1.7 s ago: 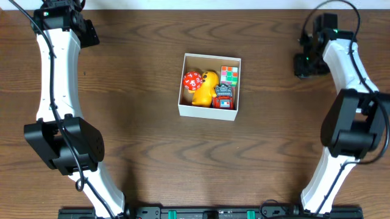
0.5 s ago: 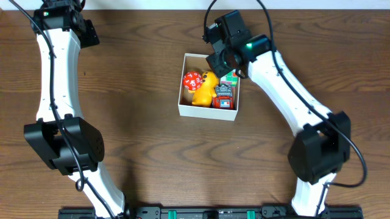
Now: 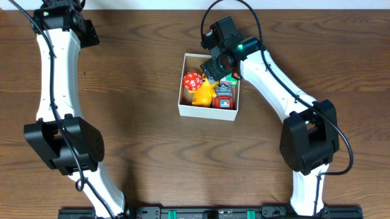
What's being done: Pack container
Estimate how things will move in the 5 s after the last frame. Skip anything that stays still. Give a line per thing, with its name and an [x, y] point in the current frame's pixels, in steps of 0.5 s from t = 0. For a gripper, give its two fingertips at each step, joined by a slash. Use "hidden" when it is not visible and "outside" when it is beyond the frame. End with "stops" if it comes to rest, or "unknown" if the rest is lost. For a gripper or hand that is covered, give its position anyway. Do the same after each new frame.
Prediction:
robot's right gripper: [206, 73]/[225, 62] [209, 59]/[236, 46] [289, 2]/outside outside outside outside [317, 57]/[362, 57] [292, 105]/[328, 102] [284, 115]/[320, 109] [282, 119]/[318, 113] [278, 124]/[311, 119]

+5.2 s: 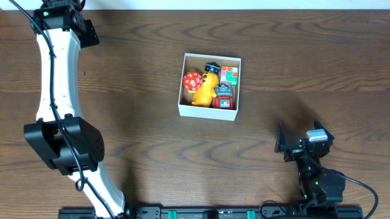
robot's left gripper: [49, 44]/[83, 38] [49, 44]/[83, 38] [49, 44]/[83, 38] [49, 44]/[83, 38] [50, 45]/[84, 39] [48, 36]/[82, 29] [14, 41]/[64, 27] [16, 89]/[67, 73] [61, 100]/[99, 89] [80, 113]/[116, 106] [85, 117]/[119, 112]

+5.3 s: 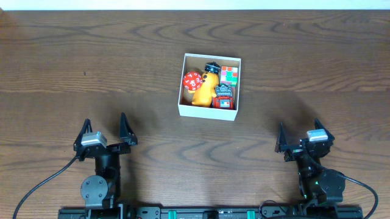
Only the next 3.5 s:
robot's left gripper: [88, 119]/[121, 113] [98, 121]/[130, 118] [101, 124]/[133, 122] stops

